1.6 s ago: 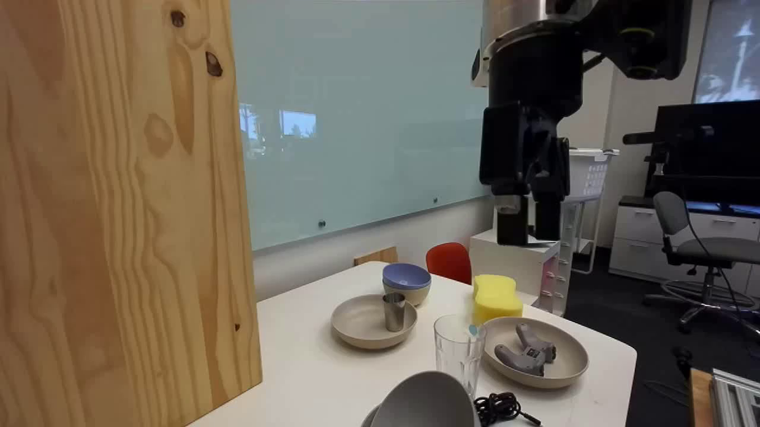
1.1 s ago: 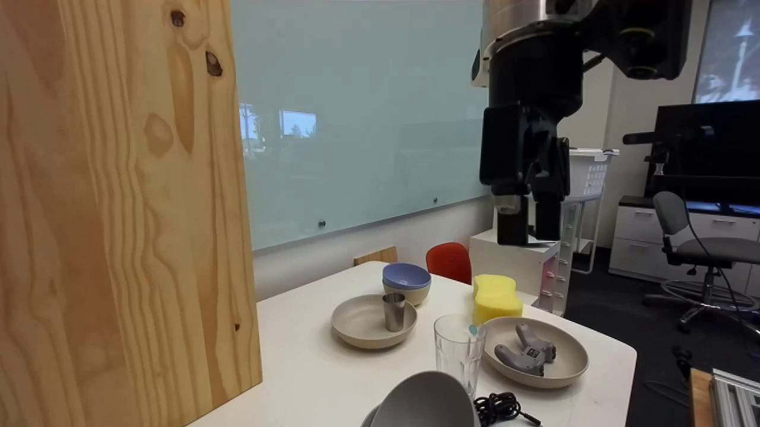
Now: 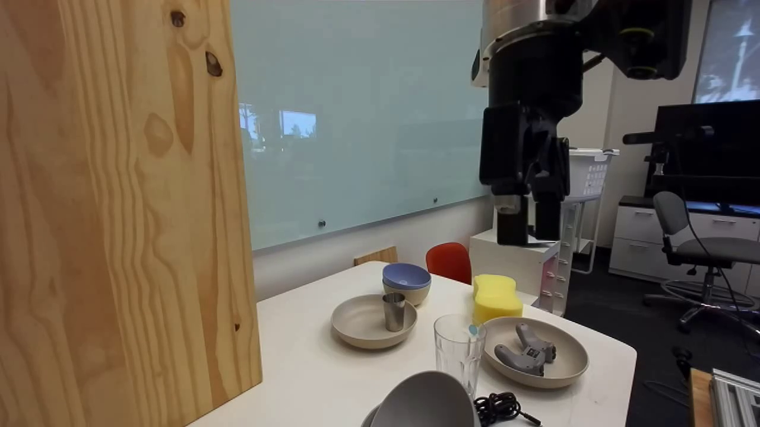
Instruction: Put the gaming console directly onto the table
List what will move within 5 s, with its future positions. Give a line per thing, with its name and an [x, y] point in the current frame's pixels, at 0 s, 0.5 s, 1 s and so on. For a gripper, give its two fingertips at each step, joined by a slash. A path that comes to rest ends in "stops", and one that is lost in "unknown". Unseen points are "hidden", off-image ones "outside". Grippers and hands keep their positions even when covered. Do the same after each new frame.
gripper: [542, 235]/[510, 239] [568, 195]/[543, 198] [698, 124]/[729, 121] [689, 119]/[718, 127] [677, 176]/[704, 187] [648, 193]/[691, 205] [632, 185]/[674, 195] [606, 142]/[632, 150] [568, 154]/[581, 164] [534, 202]/[536, 212] [530, 230]/[526, 240]

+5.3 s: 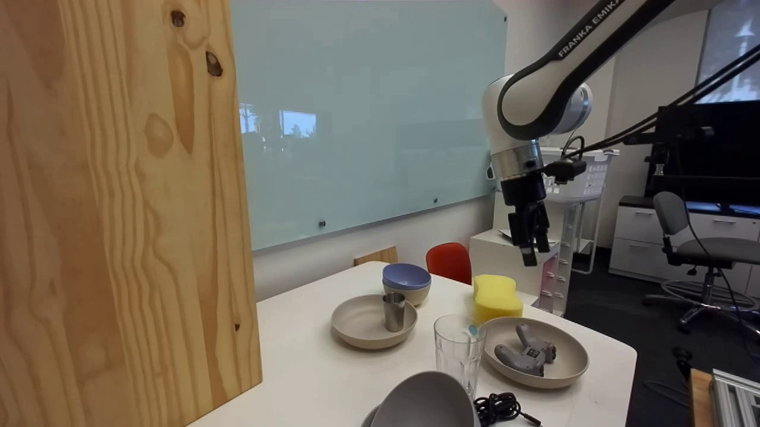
gripper: [543, 250]/[531, 264] [579, 284]/[561, 301] [586, 285]/[568, 302] [575, 280]/[550, 293] [574, 289]/[539, 294] [558, 300]/[522, 304] [527, 306]/[489, 305] [540, 318]/[499, 316] [549, 333]/[506, 330] [560, 347]/[515, 342] [563, 349]/[518, 343]

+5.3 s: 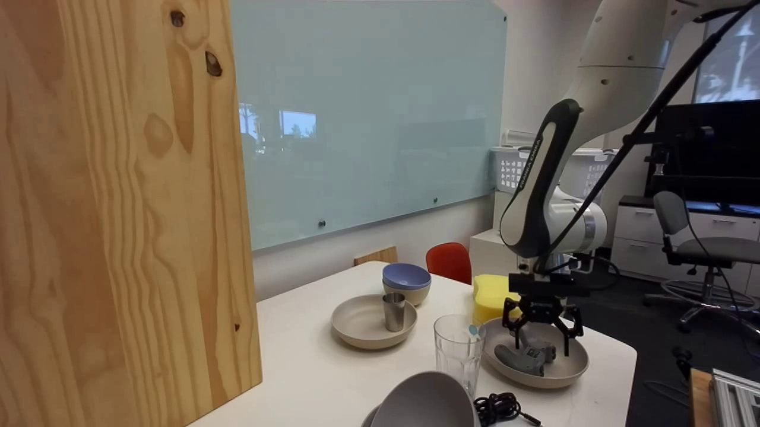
gray game controller: [526, 352] [526, 352] [525, 351] [528, 352] [526, 352] [523, 343] [522, 327] [520, 312] [499, 294] [473, 276] [442, 265]
gripper: [564, 352]/[520, 347] [569, 355]/[525, 349] [565, 353]/[522, 349] [556, 353]/[519, 349] [536, 352]/[515, 350] [541, 354]/[520, 352] [537, 330]/[517, 330] [532, 308]/[512, 309] [514, 282]/[495, 283] [482, 270]/[464, 273] [454, 248]/[436, 251]

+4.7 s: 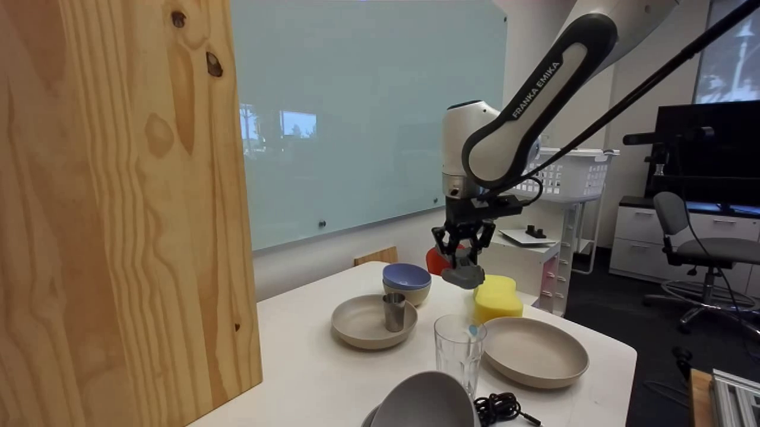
gray game controller: [464, 269] [431, 263] [400, 266] [372, 286] [350, 316] [352, 338] [354, 359] [358, 372] stops
gripper: [472, 263]/[454, 266] [443, 245]/[426, 248] [410, 258]/[393, 262] [384, 272]/[366, 279] [357, 299]/[338, 308] [362, 323]/[344, 332] [366, 343]/[347, 354] [371, 356]/[350, 368] [378, 343]/[340, 364] [375, 295]/[337, 311] [417, 257]/[380, 272]

